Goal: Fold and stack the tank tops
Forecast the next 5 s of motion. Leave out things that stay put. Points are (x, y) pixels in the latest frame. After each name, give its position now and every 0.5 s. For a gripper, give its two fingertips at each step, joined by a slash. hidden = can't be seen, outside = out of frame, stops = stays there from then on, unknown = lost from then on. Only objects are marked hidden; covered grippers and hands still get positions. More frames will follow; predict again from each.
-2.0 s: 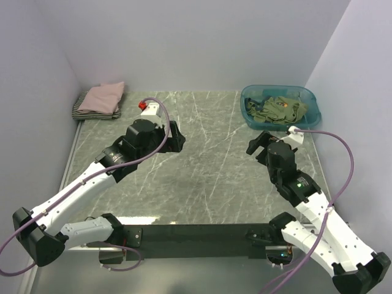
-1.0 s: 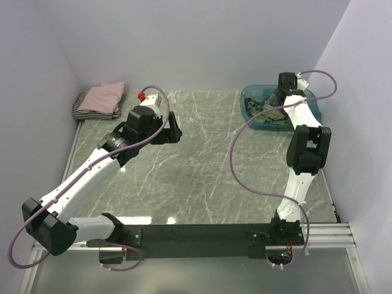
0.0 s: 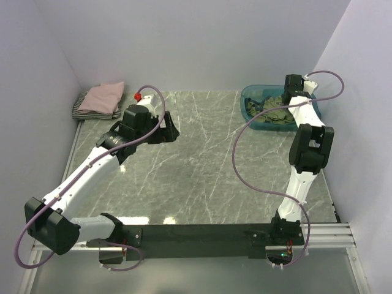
olive green tank top: (278, 111) (254, 99) (230, 87) (206, 114) (221, 144) (230, 163) (230, 164) (230, 164) (232, 167) (230, 166) (229, 164)
robot's left gripper: (159, 135)/(178, 133) (158, 135)/(177, 133) (148, 128)/(167, 124) (139, 124)/(157, 116) (166, 157)/(175, 151) (181, 165)/(192, 160) (186, 160)/(194, 155) (189, 166)/(191, 165) (191, 166)/(191, 166) (184, 157)/(184, 157) (180, 153)/(180, 153)
robot's right gripper: (290, 111)/(297, 116) (296, 88)/(296, 88) (251, 21)/(251, 21) (220, 31)/(220, 31) (255, 86)/(255, 86) (273, 124)/(273, 124) (270, 115)/(270, 115) (269, 122)/(269, 122) (268, 133)/(284, 144) (269, 150)/(286, 162) (246, 180)/(247, 181)

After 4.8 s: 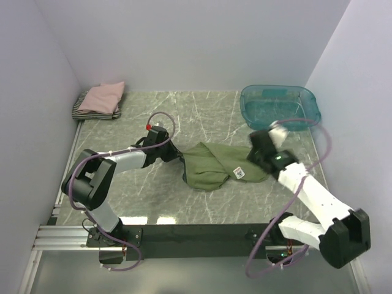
olive green tank top: (229, 164) (229, 163) (229, 162) (228, 162) (219, 147) (195, 108) (174, 94) (179, 134) (181, 153) (181, 155) (181, 157)
robot's left gripper: (181, 154)/(181, 154) (179, 151)/(179, 151) (179, 152)/(179, 152) (179, 153)/(179, 153) (168, 135)/(168, 135) (132, 72)/(132, 72) (99, 38)/(99, 38) (130, 157)/(130, 157) (133, 185)/(133, 185) (133, 181)/(134, 178) (132, 180)/(136, 175)
robot's right gripper: (253, 156)/(257, 158) (239, 184)/(245, 187) (240, 179)/(248, 183) (242, 175)/(246, 177) (248, 136)/(248, 136) (255, 76)/(255, 76) (229, 51)/(229, 51) (236, 159)/(236, 159) (242, 187)/(242, 187) (242, 185)/(249, 190) (227, 179)/(234, 181)

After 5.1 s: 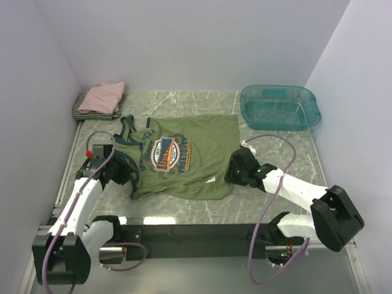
robot's left gripper: (133, 176)/(136, 170) (133, 166)/(137, 161) (133, 164)/(137, 159) (134, 163)/(137, 158) (135, 163)/(138, 158) (135, 163)/(138, 158) (136, 163)/(139, 158) (137, 163)/(140, 159) (137, 164)/(140, 160) (139, 168)/(140, 166) (139, 170)/(139, 170)
robot's right gripper: (225, 178)/(232, 180) (220, 181)/(226, 182) (223, 181)/(227, 182) (224, 183)/(228, 184) (223, 180)/(227, 180) (224, 181)/(225, 181) (228, 180)/(228, 180) (226, 186)/(230, 187) (228, 185)/(228, 185) (236, 187)/(236, 187) (239, 206)/(239, 206)

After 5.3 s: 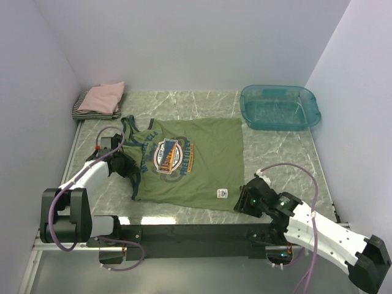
robot's left gripper: (139, 169)/(139, 169) (139, 163)/(140, 162) (145, 165)/(146, 164) (152, 168)/(152, 167) (151, 169)/(151, 169) (150, 170)/(150, 170) (138, 164)/(138, 164) (126, 158)/(126, 158) (118, 162)/(123, 156) (111, 158)/(111, 158) (106, 154)/(110, 146)
robot's right gripper: (235, 209)/(243, 211) (236, 192)/(241, 194) (236, 195)/(240, 196) (236, 201)/(242, 203) (238, 207)/(238, 207) (244, 212)/(244, 212) (242, 215)/(242, 215) (240, 216)/(240, 216) (238, 214)/(238, 214) stops

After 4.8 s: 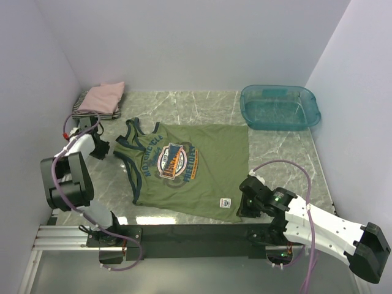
olive green tank top: (189, 170) (189, 170) (186, 169) (182, 168) stops
robot's left gripper: (105, 156)/(106, 153) (115, 158)/(120, 149) (116, 154)/(116, 154) (94, 163)/(94, 163) (95, 158)/(100, 149) (136, 168)/(139, 166) (147, 187)/(148, 186) (144, 189)/(148, 187) stops
robot's right gripper: (237, 214)/(237, 214) (237, 214)/(237, 214) (237, 214)/(237, 214) (235, 213)/(235, 213) (232, 210)/(239, 212) (235, 197)/(239, 199) (232, 203)/(236, 204) (230, 213)/(236, 214) (230, 217)/(235, 218) (231, 217)/(234, 218) (232, 217)/(232, 217)

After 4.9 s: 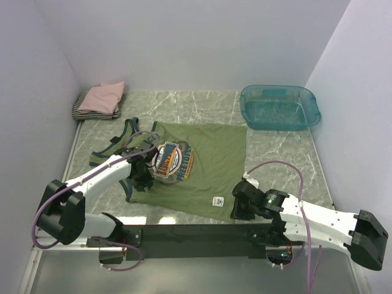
robot's left gripper: (145, 190)/(148, 189) (144, 190)/(147, 188) (146, 180)/(149, 179) (148, 173)/(151, 172) (146, 172)/(149, 169) (144, 165)/(150, 160) (156, 141)/(162, 136) (174, 184)/(179, 182) (189, 213)/(197, 216) (194, 222)/(204, 227) (198, 223)/(202, 225)
robot's right gripper: (231, 217)/(233, 217) (234, 215)/(234, 215) (234, 220)/(234, 220) (232, 231)/(232, 231) (228, 239)/(228, 239) (216, 231)/(227, 228) (236, 136)/(247, 140) (235, 134)/(245, 135) (242, 141)/(242, 141) stops

